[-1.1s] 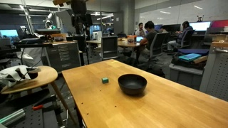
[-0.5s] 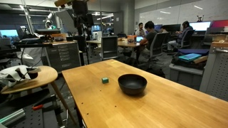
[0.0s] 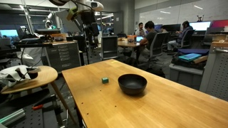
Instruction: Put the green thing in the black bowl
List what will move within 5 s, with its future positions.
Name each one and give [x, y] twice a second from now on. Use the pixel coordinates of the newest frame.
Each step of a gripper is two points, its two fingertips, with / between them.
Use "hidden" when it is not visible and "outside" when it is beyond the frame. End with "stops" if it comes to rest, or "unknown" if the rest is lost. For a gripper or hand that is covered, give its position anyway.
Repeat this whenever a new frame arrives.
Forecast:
small green block: [105, 80] [105, 80] [105, 80] [105, 80] [105, 80] [105, 80] [105, 80] [105, 80] [107, 79] [111, 75] [118, 72]
gripper: [97, 44]/[92, 44] [104, 53]/[99, 51] [107, 62]/[103, 59] [106, 68]/[101, 64] [106, 75]/[100, 70] [106, 79]/[100, 75] [106, 82]/[101, 77] [106, 82]/[103, 80] [108, 81]/[105, 79] [111, 76]/[108, 74] [118, 72]/[115, 70]

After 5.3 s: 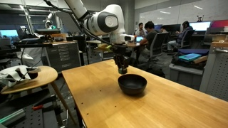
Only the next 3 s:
small green block: [123, 71] [129, 76] [131, 81] [132, 84] stops
gripper: [125, 74]/[121, 72] [131, 78]/[128, 76] [133, 83]/[130, 80] [135, 86]/[130, 82] [138, 81]/[130, 75] [135, 70]/[127, 65] [133, 57]/[124, 54]

